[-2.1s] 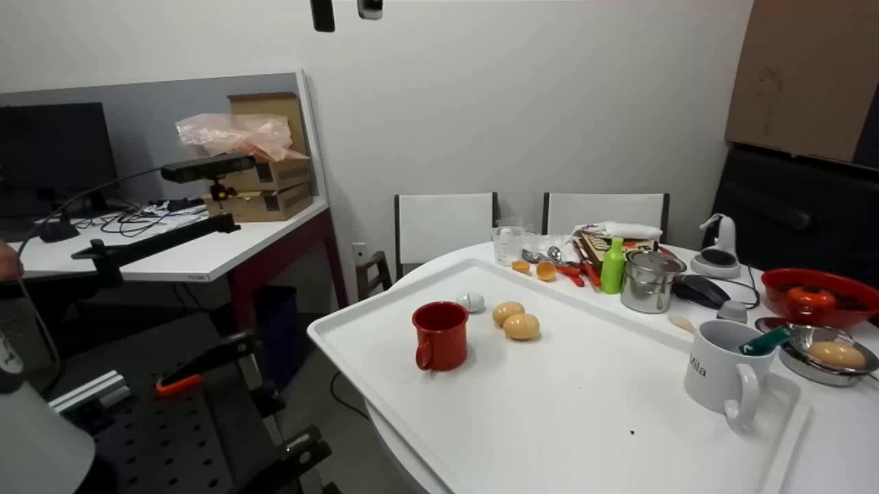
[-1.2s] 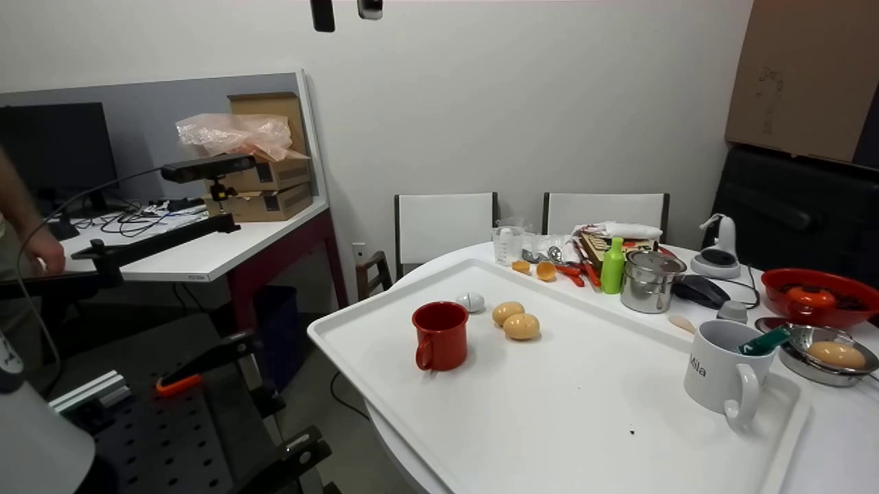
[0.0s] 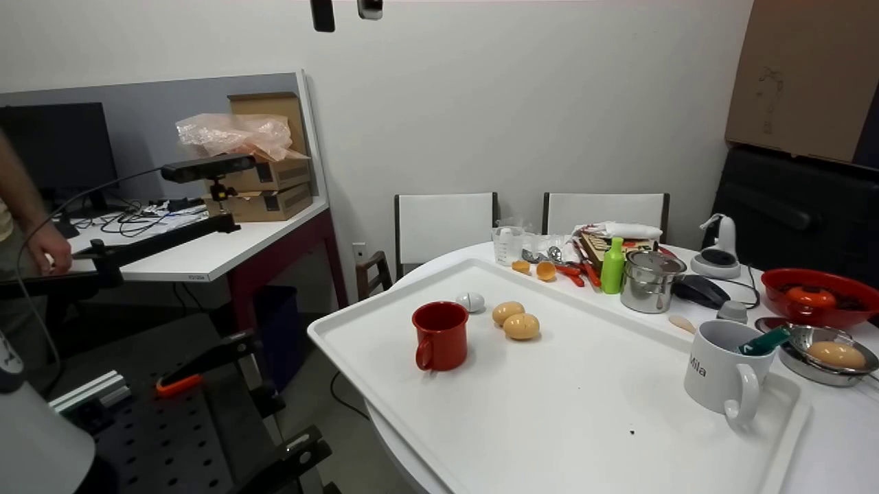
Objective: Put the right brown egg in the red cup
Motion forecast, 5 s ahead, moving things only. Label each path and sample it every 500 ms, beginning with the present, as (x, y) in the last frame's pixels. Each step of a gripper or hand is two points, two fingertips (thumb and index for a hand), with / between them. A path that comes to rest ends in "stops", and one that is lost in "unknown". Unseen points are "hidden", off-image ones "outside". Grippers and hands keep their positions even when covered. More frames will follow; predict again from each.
hand on the left: (44, 269)/(62, 270) (44, 269)/(62, 270) (44, 269)/(62, 270) (44, 269)/(62, 270) (44, 269)/(62, 270) (46, 268)/(63, 270) (41, 269)/(59, 269) (44, 267)/(58, 270) (43, 266)/(55, 270) (47, 263)/(61, 265) (69, 256)/(87, 258)
gripper: (374, 20)/(331, 34) (374, 20)/(331, 34) (374, 20)/(331, 34) (374, 20)/(331, 34) (374, 20)/(331, 34) (374, 20)/(331, 34) (374, 20)/(331, 34) (377, 22)/(334, 36) (446, 13)/(397, 46) (454, 8)/(404, 44) (454, 8)/(404, 44)

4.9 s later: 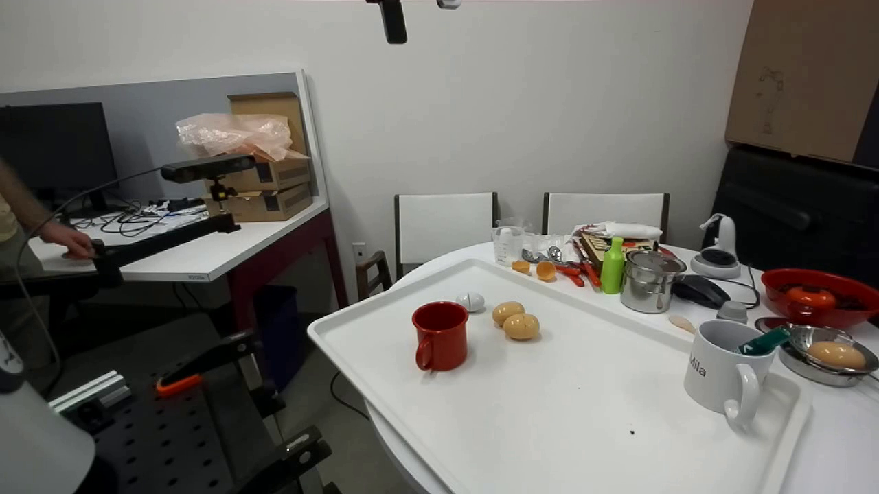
hand on the left: (70, 255)/(91, 257) (64, 259)/(78, 263) (57, 261)/(68, 266) (50, 263)/(59, 267) stops
hand on the right: outside (14, 34)/(55, 44) (38, 61)/(79, 71) (68, 94)/(109, 104) outside outside outside outside outside outside outside
gripper: (454, 8)/(404, 44) (468, 21)/(417, 49) (503, 65)/(447, 80) (512, 134)/(461, 139) (514, 161)/(464, 163) (518, 162)/(468, 164) (538, 196)/(490, 195) (547, 232)/(504, 226) (542, 270)/(504, 258) (540, 278)/(502, 265) (566, 296)/(529, 280)

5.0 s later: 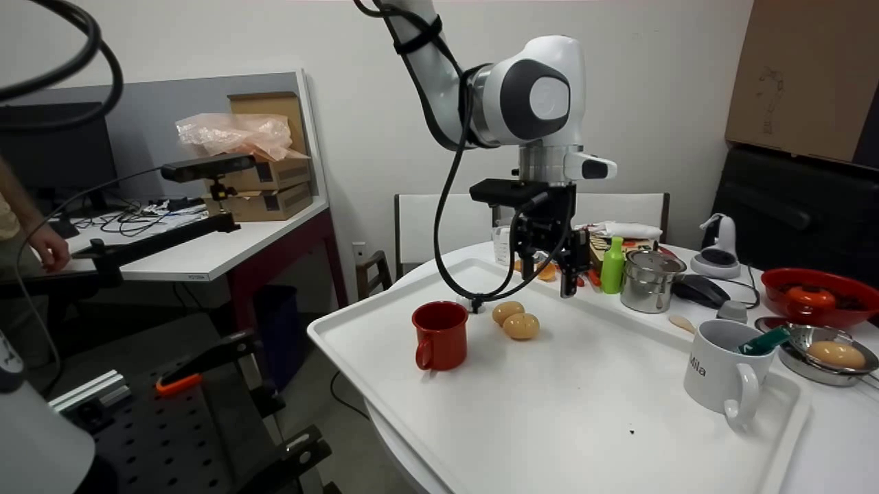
gripper: (566, 296)/(529, 280) (558, 323)/(530, 300) (549, 337)/(529, 311) (534, 336)/(520, 308) (528, 339)/(517, 310) (526, 349)/(516, 319) (526, 355)/(515, 325) (532, 355)/(522, 328) (531, 351)/(524, 332) stops

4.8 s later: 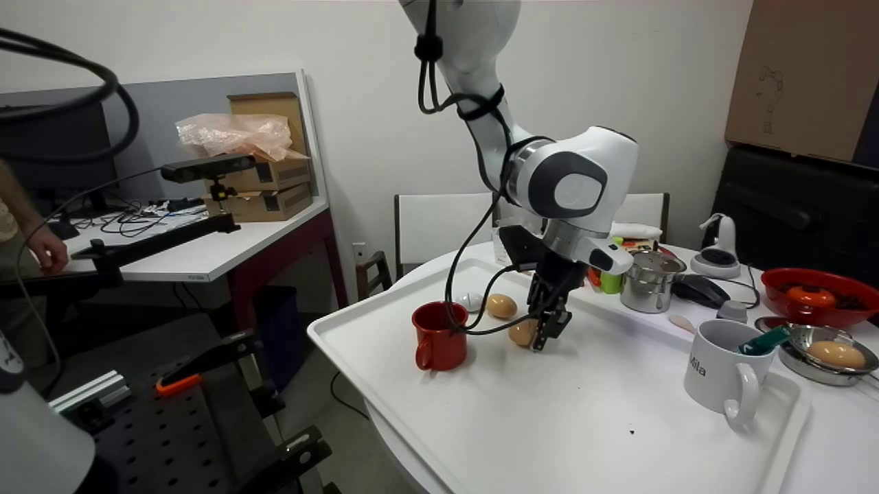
brown egg: (526, 332) (524, 313) (519, 298) (487, 293) (452, 286) (444, 307) (439, 332) stops
hand on the left: (45, 266)/(59, 270) (46, 266)/(59, 270) (46, 266)/(59, 270) (45, 266)/(59, 270) (47, 266)/(59, 270) (47, 266)/(60, 270) (47, 265)/(60, 270) (48, 264)/(61, 270) (51, 264)/(62, 269) (48, 265)/(61, 269) (63, 255)/(70, 263)
gripper: (536, 350)/(529, 335) (536, 332)/(528, 319) (533, 315)/(524, 302) (504, 309)/(493, 297) (468, 304)/(455, 291) (439, 306)/(425, 290) (445, 310)/(418, 279) (489, 313)/(462, 285) (538, 322)/(509, 297) (561, 319)/(533, 293) (560, 319)/(533, 293)

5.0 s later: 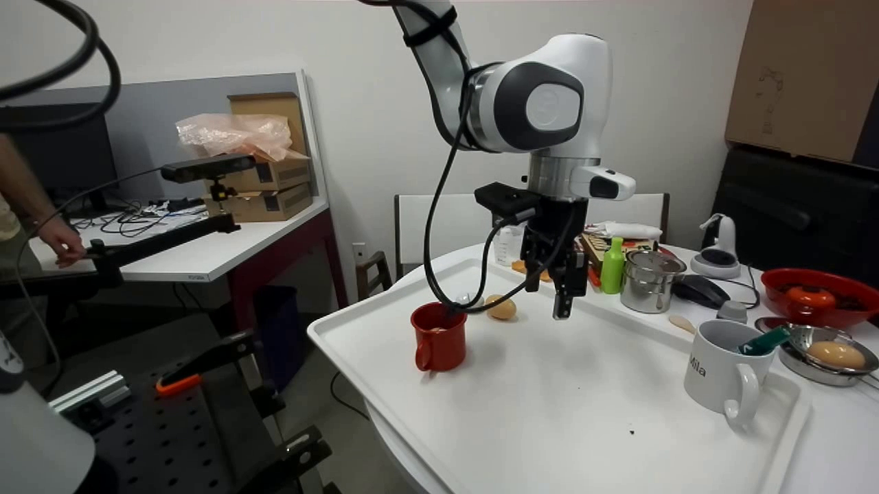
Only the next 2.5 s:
hand on the left: (63, 255)/(70, 263) (53, 258)/(61, 265) (54, 257)/(62, 265) (56, 257)/(63, 265) (49, 260)/(59, 266) (31, 266)/(43, 269)

